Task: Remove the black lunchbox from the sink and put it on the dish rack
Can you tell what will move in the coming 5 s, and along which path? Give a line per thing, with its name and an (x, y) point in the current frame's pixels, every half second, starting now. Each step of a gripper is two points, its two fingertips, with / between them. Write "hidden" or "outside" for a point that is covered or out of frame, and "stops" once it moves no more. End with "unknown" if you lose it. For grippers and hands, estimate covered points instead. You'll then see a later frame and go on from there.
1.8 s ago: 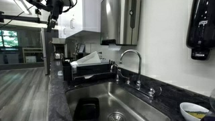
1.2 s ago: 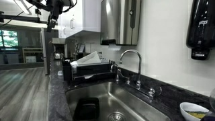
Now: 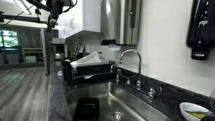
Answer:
robot gripper: (48, 32)/(53, 28) (48, 32)/(53, 28) (48, 32)/(53, 28) (48, 32)/(53, 28) (48, 32)/(53, 28) (48, 32)/(53, 28) (48, 32)/(53, 28) (49, 32)/(54, 28) (60, 39)/(68, 37) (71, 46)/(81, 45) (76, 51)/(88, 50)

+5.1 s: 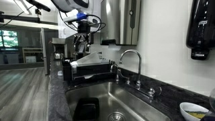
robot gripper: (77, 52)/(88, 51) (78, 54)/(91, 53) (81, 58)/(94, 59) (81, 64)/(95, 65) (82, 69)/(96, 70) (84, 74)/(98, 74) (85, 82)/(100, 82) (87, 87)/(101, 87) (87, 91)/(101, 91) (86, 96)/(100, 97) (86, 99)/(100, 100)

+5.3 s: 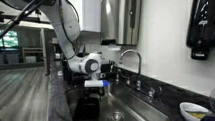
black plastic lunchbox: (87, 110) (87, 110) (87, 110) (87, 110) (88, 109) (88, 109) (90, 107) (91, 104) (91, 99) (91, 94) (87, 89)
robot gripper: (86, 101)/(100, 102) (89, 102)/(103, 102) (90, 102)/(101, 102) (92, 102)/(100, 103) (94, 101)/(99, 101) (96, 100)/(98, 100) (98, 96)/(100, 96) (99, 92)/(100, 92) (99, 86)/(100, 86) (98, 80)/(100, 80) (96, 75)/(98, 75)

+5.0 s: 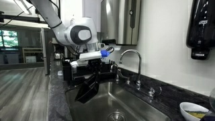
black plastic lunchbox: (87, 89) (84, 82) (82, 76) (82, 71) (81, 66) (78, 58) (77, 53) (78, 53) (78, 50) (78, 40) (77, 32)
robot gripper: (96, 75)/(98, 75) (92, 68)/(94, 68) (88, 62)/(90, 62) (86, 57)/(88, 57) (84, 52)/(85, 52) (80, 44)/(82, 44) (79, 40)/(81, 40) (79, 39)/(81, 40) (79, 37)/(81, 37) (78, 27)/(79, 28) (76, 20)/(78, 21)

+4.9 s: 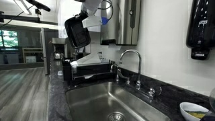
black plastic lunchbox: (78, 32) (73, 32) (70, 36) (71, 40) (76, 43) (80, 47) (80, 50) (81, 51) (81, 53) (80, 54) (80, 55)
robot gripper: (77, 20)/(79, 21) (73, 21)/(75, 21) (71, 25)/(72, 25) (71, 29)/(73, 30) (76, 34)/(78, 35) (80, 38)/(82, 38) (79, 40)/(81, 41) (79, 41)/(80, 41) (78, 42)/(80, 43) (78, 44)/(80, 45) (78, 46)/(80, 47)

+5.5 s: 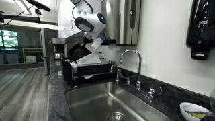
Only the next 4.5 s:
robot gripper: (77, 48)/(80, 49) (76, 49)/(80, 51) (76, 49)/(80, 51) (76, 42)/(79, 45) (75, 37)/(81, 37) (74, 37)/(86, 35) (74, 38)/(89, 37) (74, 40)/(91, 40) (74, 48)/(91, 48) (73, 55)/(90, 54)

